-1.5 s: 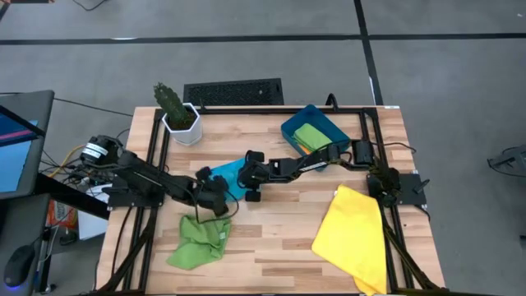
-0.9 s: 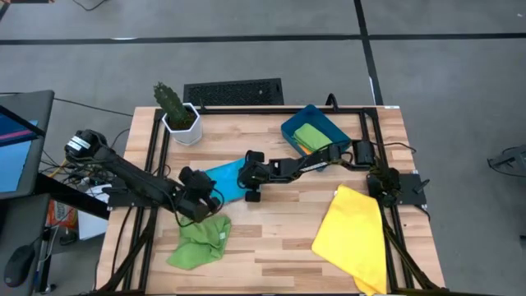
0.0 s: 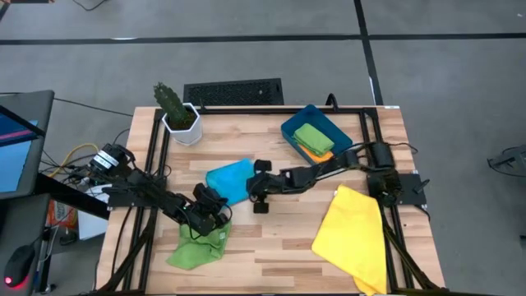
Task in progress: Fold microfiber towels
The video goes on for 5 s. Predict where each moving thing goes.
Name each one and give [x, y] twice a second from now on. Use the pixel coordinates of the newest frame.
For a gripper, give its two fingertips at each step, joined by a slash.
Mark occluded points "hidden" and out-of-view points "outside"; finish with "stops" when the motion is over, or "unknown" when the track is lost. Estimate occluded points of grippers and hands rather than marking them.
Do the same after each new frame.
robot's left gripper: [227, 200]/[227, 200] [227, 200]/[227, 200] [228, 195]/[228, 195] [220, 184]/[220, 184] [218, 185]/[218, 185] [222, 185]/[222, 185] [227, 191]/[227, 191] [231, 197]/[231, 197] stops
robot's right gripper: [248, 188]/[248, 186] [258, 191]/[258, 190] [258, 180]/[259, 180] [251, 169]/[251, 168] [252, 162]/[252, 160] [256, 162]/[262, 154] [259, 182]/[264, 175] [261, 186]/[267, 178] [261, 187]/[266, 181] [260, 183]/[261, 182] [246, 185]/[246, 184]

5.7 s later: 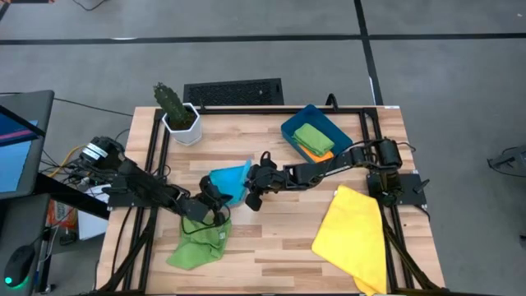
robot's left gripper: [233, 198]/[233, 198] [240, 200]/[240, 200] [242, 199]/[242, 199] [243, 201]/[243, 201] [222, 195]/[222, 195] [224, 199]/[224, 199] [228, 198]/[228, 198] [229, 196]/[229, 196] [233, 196]/[233, 196] [222, 193]/[222, 193] [228, 193]/[228, 193]
robot's right gripper: [244, 185]/[244, 184] [243, 186]/[243, 185] [238, 190]/[238, 189] [233, 196]/[233, 196] [234, 194]/[234, 193] [231, 197]/[231, 195] [231, 200]/[231, 199] [231, 204]/[231, 202] [230, 200]/[231, 192] [230, 203]/[231, 192] [237, 203]/[238, 195]

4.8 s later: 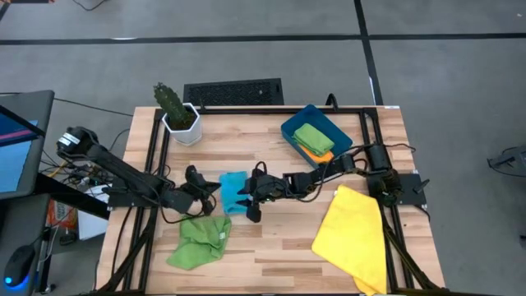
light blue towel: [234, 192] [234, 193] [236, 191] [235, 190] [234, 189] [246, 184] [268, 173] [296, 155] [313, 140] [318, 134] [317, 134]
robot's left gripper: [222, 185]/[222, 185] [230, 203]/[230, 203] [230, 200]/[230, 200] [230, 196]/[230, 196] [230, 195]/[230, 195] [233, 190]/[233, 190] [230, 188]/[230, 188] stops
robot's right gripper: [236, 203]/[237, 193] [239, 203]/[241, 196] [250, 184]/[255, 175] [238, 185]/[245, 177] [242, 182]/[242, 181] [248, 170]/[248, 170] [275, 164]/[275, 164] [300, 144]/[300, 143] [315, 129]/[315, 129] [315, 129]/[315, 128] [317, 120]/[319, 113]

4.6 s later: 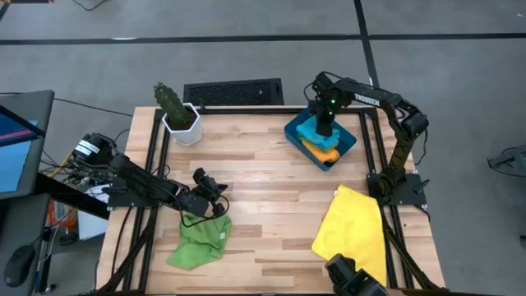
robot's left gripper: [228, 186]/[228, 186] [227, 187]/[227, 187] [227, 187]/[227, 187] [231, 189]/[231, 189] [232, 189]/[232, 189] [225, 194]/[225, 194] [200, 235]/[201, 239] [180, 239]/[180, 250] [178, 228]/[179, 240] [180, 226]/[178, 238] [182, 225]/[181, 231]
robot's right gripper: [318, 128]/[318, 125] [315, 123]/[317, 117] [319, 144]/[320, 142] [318, 135]/[319, 133] [319, 153]/[320, 150] [316, 143]/[317, 141] [305, 157]/[306, 150] [298, 163]/[299, 154] stops

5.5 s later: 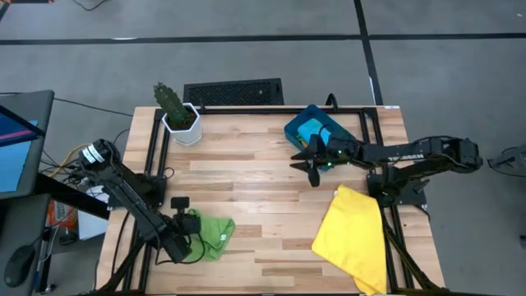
green towel with tag: [206, 236] [207, 225] [208, 211] [210, 196] [210, 184] [210, 178] [211, 170] [211, 166] [214, 164] [230, 151] [246, 139]
robot's left gripper: [190, 223]/[190, 223] [207, 194]/[207, 194] [208, 169]/[208, 169] [210, 164]/[210, 164] [208, 157]/[208, 157] [204, 153]/[204, 153] [205, 140]/[205, 140] [207, 137]/[207, 137] [208, 137]/[208, 137] [207, 133]/[207, 133] [211, 111]/[211, 111]
robot's right gripper: [291, 165]/[292, 158] [266, 192]/[265, 183] [246, 212]/[244, 200] [239, 209]/[236, 197] [232, 202]/[231, 191] [236, 191]/[236, 179] [235, 182]/[235, 171] [232, 180]/[232, 171] [230, 182]/[229, 176] [237, 178]/[237, 178] [272, 118]/[272, 118]

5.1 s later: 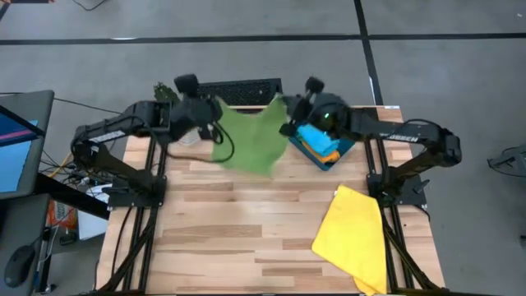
green towel with tag: [249, 136] [254, 150] [258, 156] [256, 135] [254, 115] [252, 105] [253, 141] [254, 178] [255, 190] [256, 187] [258, 184]
robot's left gripper: [213, 100]/[213, 100] [212, 107]/[212, 107] [211, 123]/[211, 123] [207, 68]/[207, 68] [218, 131]/[218, 131] [206, 64]/[206, 64] [202, 160]/[202, 160] [210, 210]/[210, 210] [218, 185]/[218, 185] [218, 168]/[218, 168] [221, 167]/[221, 167]
robot's right gripper: [277, 101]/[277, 101] [291, 112]/[291, 112] [295, 118]/[295, 118] [298, 85]/[298, 85] [297, 111]/[297, 111] [304, 80]/[304, 80] [285, 170]/[285, 170] [283, 218]/[283, 218] [283, 189]/[283, 188] [289, 173]/[289, 173] [286, 166]/[286, 165]

